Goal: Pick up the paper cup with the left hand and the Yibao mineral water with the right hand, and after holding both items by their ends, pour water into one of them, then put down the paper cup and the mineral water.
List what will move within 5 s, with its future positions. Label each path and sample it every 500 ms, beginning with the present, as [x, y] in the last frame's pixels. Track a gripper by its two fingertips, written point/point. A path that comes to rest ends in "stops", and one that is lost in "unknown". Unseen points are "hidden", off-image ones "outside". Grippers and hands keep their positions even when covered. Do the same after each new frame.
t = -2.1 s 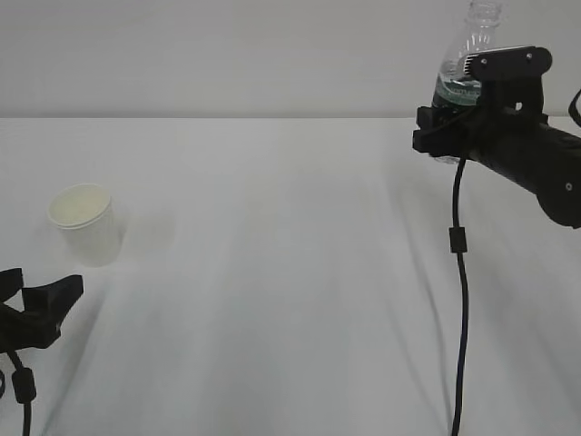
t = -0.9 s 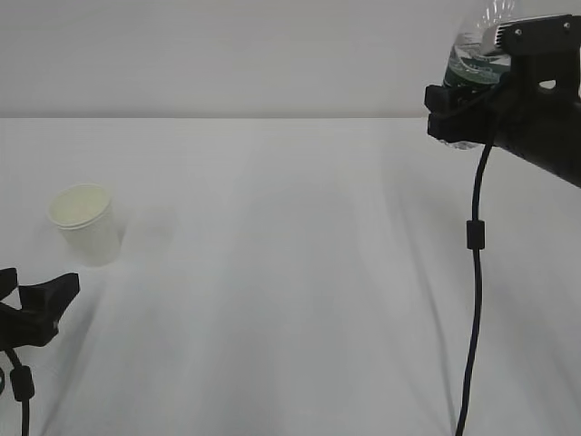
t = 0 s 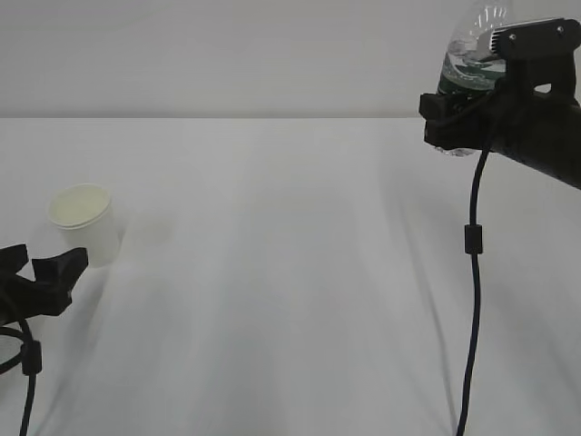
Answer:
clear water bottle with green label: [472, 71] [471, 72] [469, 73] [468, 74] [468, 75] [467, 76] [466, 78] stops
robot's left gripper: [29, 254]/[78, 256] [35, 261]/[84, 263] [36, 257]/[85, 259] [39, 271]/[87, 273] [48, 258]/[95, 259] [54, 257]/[100, 258] [61, 265]/[108, 266] [61, 262]/[105, 262] [67, 259]/[118, 261] [62, 247]/[114, 247] [70, 246]/[120, 246]
robot's right gripper: [429, 104]/[466, 95] [428, 106]/[465, 98] [426, 107]/[463, 98] [425, 107]/[462, 99] [425, 108]/[462, 99] [425, 109]/[461, 100] [423, 110]/[460, 101] stops

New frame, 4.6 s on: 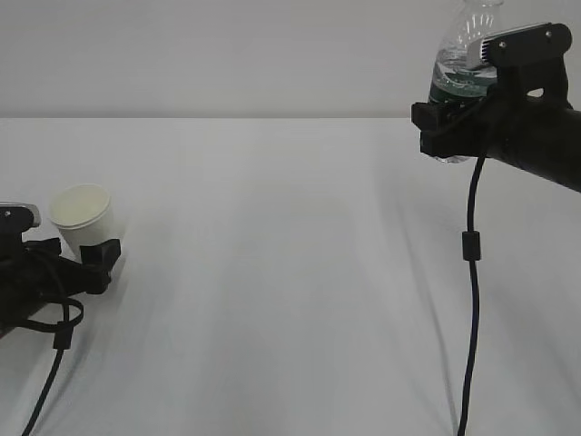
white paper cup: [86, 224] [86, 224] [86, 224] [86, 224] [86, 224] [86, 224] [86, 224] [86, 224] [85, 224] [98, 223] [122, 223]
robot's left gripper: [62, 246]/[114, 246] [70, 247]/[120, 247] [72, 234]/[121, 234] [75, 225]/[122, 225] [74, 225]/[119, 224] [73, 225]/[119, 224] [74, 227]/[118, 226] [75, 227]/[118, 226] [79, 227]/[114, 226] [91, 226]/[123, 227] [122, 223]/[152, 230]

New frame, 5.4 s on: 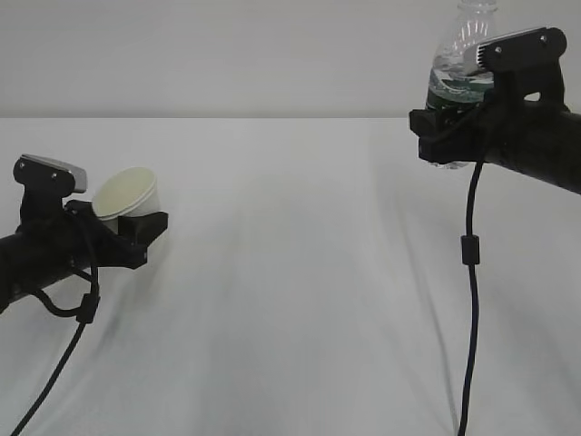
white paper cup: [131, 209] [138, 202] [145, 195] [155, 191] [177, 202] [198, 212] [213, 218] [225, 218] [238, 215] [254, 207] [270, 202]
clear water bottle with green label: [459, 87] [454, 93] [448, 99] [441, 104] [428, 104] [416, 104] [408, 106] [406, 110] [404, 112] [400, 114] [399, 116]
robot's left gripper: [132, 211]/[160, 220] [140, 203]/[167, 214] [153, 196]/[178, 209] [164, 188]/[186, 205] [170, 192]/[191, 211] [211, 211]/[230, 235] [230, 222]/[248, 248] [246, 216]/[262, 243] [253, 206]/[267, 236] [257, 198]/[270, 229] [281, 200]/[294, 234]
robot's right gripper: [418, 119]/[453, 108] [416, 130]/[451, 117] [410, 133]/[443, 119] [401, 147]/[433, 131] [393, 151]/[423, 132] [387, 154]/[415, 131] [377, 153]/[403, 125] [376, 162]/[400, 131] [376, 174]/[396, 140] [376, 168]/[395, 131] [377, 174]/[395, 136]

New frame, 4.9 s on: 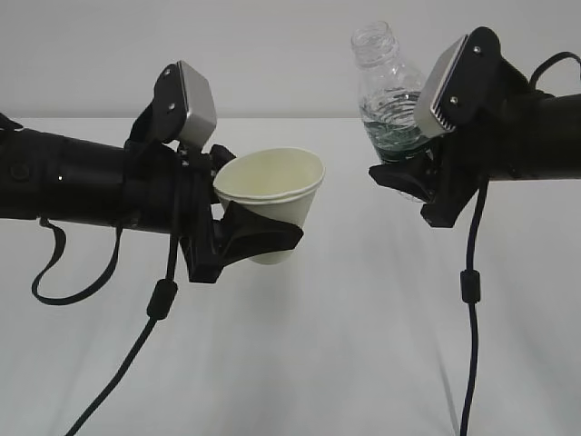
white paper cup: [270, 202] [275, 206] [291, 216] [297, 219] [297, 218] [298, 221] [299, 224] [300, 228] stops
clear water bottle with green label: [399, 115] [397, 119] [396, 126] [395, 131] [393, 119] [392, 114] [393, 118] [393, 121] [394, 124] [393, 127] [393, 131]
robot's left gripper: [281, 200]/[294, 234] [282, 201]/[295, 235] [303, 215]/[316, 251] [306, 220]/[319, 256] [306, 216]/[320, 251] [306, 216]/[320, 250] [311, 217]/[324, 251] [311, 225]/[322, 262] [312, 226]/[323, 263] [314, 226]/[325, 264] [317, 227]/[328, 265]
robot's right gripper: [377, 173]/[395, 135] [379, 175]/[393, 136] [380, 182]/[393, 141] [382, 187]/[393, 145] [382, 180]/[390, 136] [382, 165]/[388, 119] [383, 163]/[387, 117] [384, 164]/[386, 116] [386, 163]/[385, 116] stops

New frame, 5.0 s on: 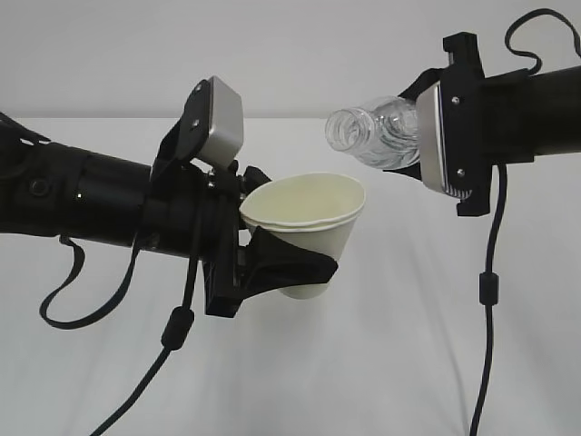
white paper cup: [303, 230] [311, 238] [314, 239] [319, 240] [322, 242] [323, 242] [321, 239] stops
robot's left gripper: [317, 227]/[328, 265] [326, 236]/[336, 275] [328, 239]/[340, 278] [329, 236]/[342, 274] [333, 238]/[345, 275] [334, 238]/[346, 276] [327, 235]/[341, 272] [328, 232]/[342, 268] stops
robot's right gripper: [389, 163]/[385, 115] [390, 163]/[384, 115] [390, 163]/[384, 115] [392, 162]/[383, 116] [396, 161]/[385, 115] [396, 160]/[385, 115] [396, 148]/[385, 102] [396, 148]/[384, 102] [396, 145]/[384, 99] stops

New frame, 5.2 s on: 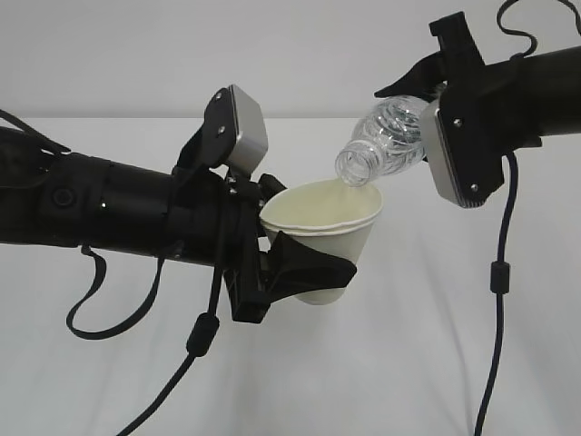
white paper cup: [321, 236] [321, 236] [321, 236] [320, 236] [320, 236] [320, 236] [321, 236] [323, 238] [330, 244] [328, 240] [327, 235]
robot's right gripper: [397, 142]/[383, 97] [397, 142]/[383, 97] [397, 137]/[383, 92] [397, 130]/[383, 85] stops

